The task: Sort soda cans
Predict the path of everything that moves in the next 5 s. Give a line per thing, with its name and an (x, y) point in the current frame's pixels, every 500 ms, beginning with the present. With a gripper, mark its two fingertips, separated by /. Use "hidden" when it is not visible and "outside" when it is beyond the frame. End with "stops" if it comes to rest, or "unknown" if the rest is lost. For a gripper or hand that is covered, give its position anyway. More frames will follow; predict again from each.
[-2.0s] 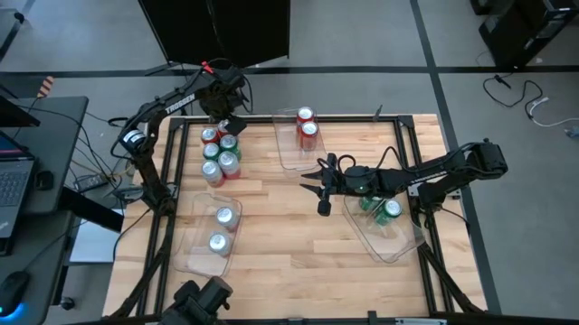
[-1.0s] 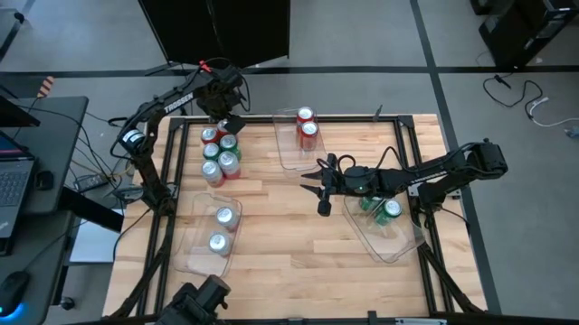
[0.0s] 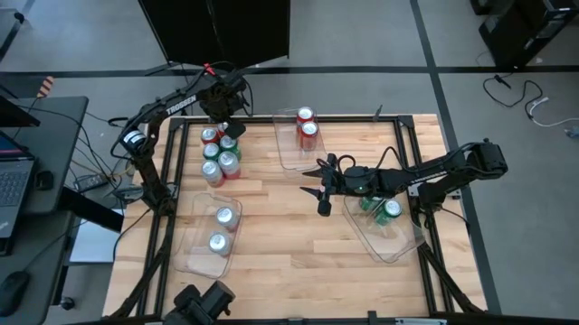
red soda can: (225, 133) (225, 133) (226, 132) (246, 121) (269, 111) (283, 121) (288, 125) (290, 128) stops
robot's left gripper: (221, 122)/(232, 133) (222, 121)/(233, 132) (224, 123)/(233, 134) (240, 111)/(246, 122) (257, 95)/(264, 108) (275, 109)/(279, 121) (282, 116)/(285, 128) (283, 112)/(289, 128) (278, 102)/(282, 114) (253, 108)/(253, 109) (218, 133)/(218, 133)
robot's right gripper: (300, 187)/(303, 175) (300, 188)/(303, 174) (300, 188)/(303, 174) (301, 184)/(303, 175) (303, 175)/(305, 168) (304, 175)/(306, 167) (304, 175)/(306, 168) (304, 175)/(306, 168) (305, 176)/(306, 169) (303, 180)/(305, 173) (301, 181)/(302, 174)

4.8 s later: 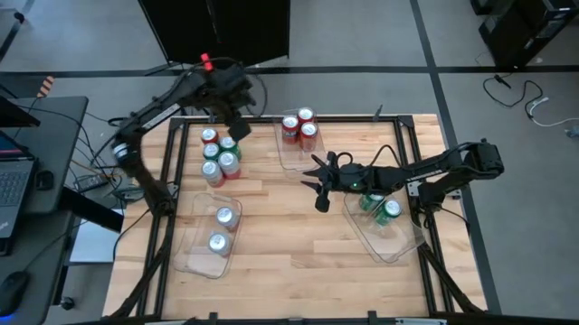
red soda can: (212, 142) (212, 142) (212, 142) (212, 142) (212, 142) (212, 140) (216, 135) (220, 130) (222, 130) stops
green soda can: (231, 149) (231, 149) (231, 149) (231, 149) (231, 149) (231, 149) (231, 149) (232, 149) (237, 149) (242, 149) (244, 149)
robot's left gripper: (236, 120)/(236, 120) (206, 149)/(206, 149) (201, 151)/(209, 155) (197, 139)/(212, 146) (198, 132)/(213, 138) (205, 130)/(219, 136) (200, 127)/(214, 134) (202, 126)/(210, 131) (214, 140)/(215, 141) (236, 136)/(236, 137) (242, 118)/(242, 118)
robot's right gripper: (301, 181)/(303, 174) (300, 180)/(302, 173) (298, 183)/(300, 176) (298, 184)/(300, 176) (298, 186)/(300, 174) (298, 186)/(300, 174) (298, 187)/(301, 173) (298, 186)/(300, 173) (299, 180)/(300, 175) (299, 177)/(300, 175) (289, 171)/(290, 167)

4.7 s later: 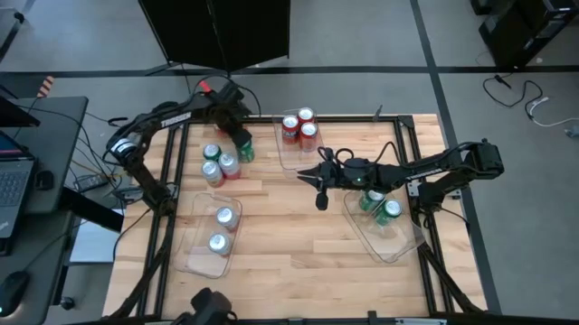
green soda can: (244, 149) (244, 149) (244, 149) (244, 149) (243, 149) (252, 145) (285, 153) (328, 179) (357, 202) (369, 215) (369, 218)
robot's left gripper: (241, 132)/(242, 132) (243, 113)/(243, 113) (230, 129)/(230, 130) (220, 143)/(220, 143) stops
robot's right gripper: (297, 176)/(298, 174) (276, 171)/(277, 166) (250, 161)/(253, 151) (238, 147)/(248, 131) (235, 150)/(245, 136) (239, 148)/(247, 135) (275, 153)/(287, 136) (320, 182)/(335, 169) (350, 206)/(366, 195) (366, 216)/(381, 207) (361, 219)/(374, 210)

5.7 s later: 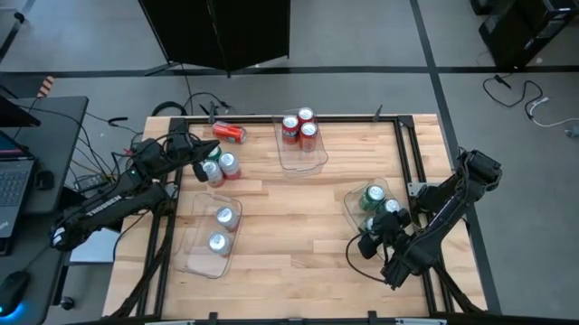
robot's left gripper: (220, 141)/(220, 141) (228, 144)/(228, 145) (233, 136)/(233, 137) (227, 137)/(227, 137) (216, 143)/(216, 143) (203, 153)/(207, 158) (205, 145)/(214, 156) (206, 142)/(215, 153) (208, 145)/(216, 156) (209, 145)/(213, 151) (206, 137)/(210, 142)
robot's right gripper: (359, 229)/(377, 216) (354, 219)/(371, 204) (303, 195)/(312, 178) (257, 172)/(259, 159) (257, 166)/(260, 149) (264, 166)/(266, 148) (266, 169)/(268, 150) stops

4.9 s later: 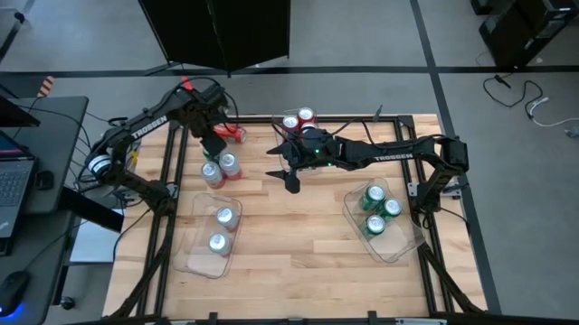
green soda can: (214, 156) (214, 156) (213, 156) (212, 154) (212, 152) (215, 129) (234, 145) (257, 171) (280, 197) (283, 208) (286, 214)
robot's left gripper: (207, 136)/(211, 142) (205, 147)/(207, 150) (201, 143)/(212, 156) (206, 143)/(217, 155) (207, 144)/(215, 155) (209, 121)/(217, 131) (231, 122)/(237, 134) (262, 162)/(263, 177) (275, 184)/(273, 198) (281, 198)/(278, 212) (284, 200)/(281, 215)
robot's right gripper: (266, 173)/(267, 154) (266, 172)/(267, 154) (266, 173)/(268, 154) (268, 175)/(269, 156) (268, 175)/(269, 156) (270, 169)/(272, 151) (299, 159)/(301, 141) (314, 165)/(316, 157) (313, 183)/(313, 182) stops

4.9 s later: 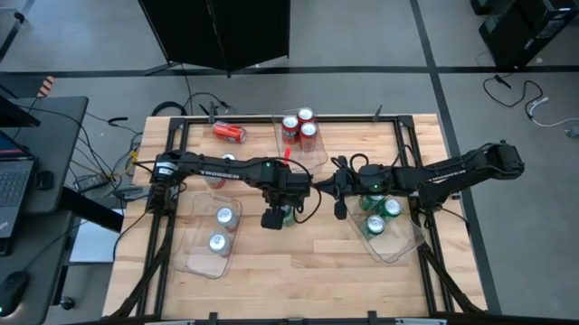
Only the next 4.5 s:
green soda can: (286, 214) (288, 214) (286, 214) (286, 215) (286, 218) (284, 221) (282, 224) stops
robot's left gripper: (283, 200)/(280, 214) (286, 200)/(283, 215) (284, 199)/(282, 214) (286, 200)/(283, 215) (284, 201)/(282, 217) (284, 205)/(281, 221) (282, 202)/(277, 223) (285, 192)/(281, 214) (270, 192)/(267, 215) (264, 195)/(259, 218)
robot's right gripper: (313, 187)/(313, 186) (313, 187)/(313, 186) (313, 189)/(314, 184) (313, 192)/(314, 181) (313, 193)/(314, 180) (313, 195)/(314, 179) (313, 195)/(314, 179) (312, 202)/(312, 187) (291, 218)/(291, 199) (274, 233)/(274, 209)

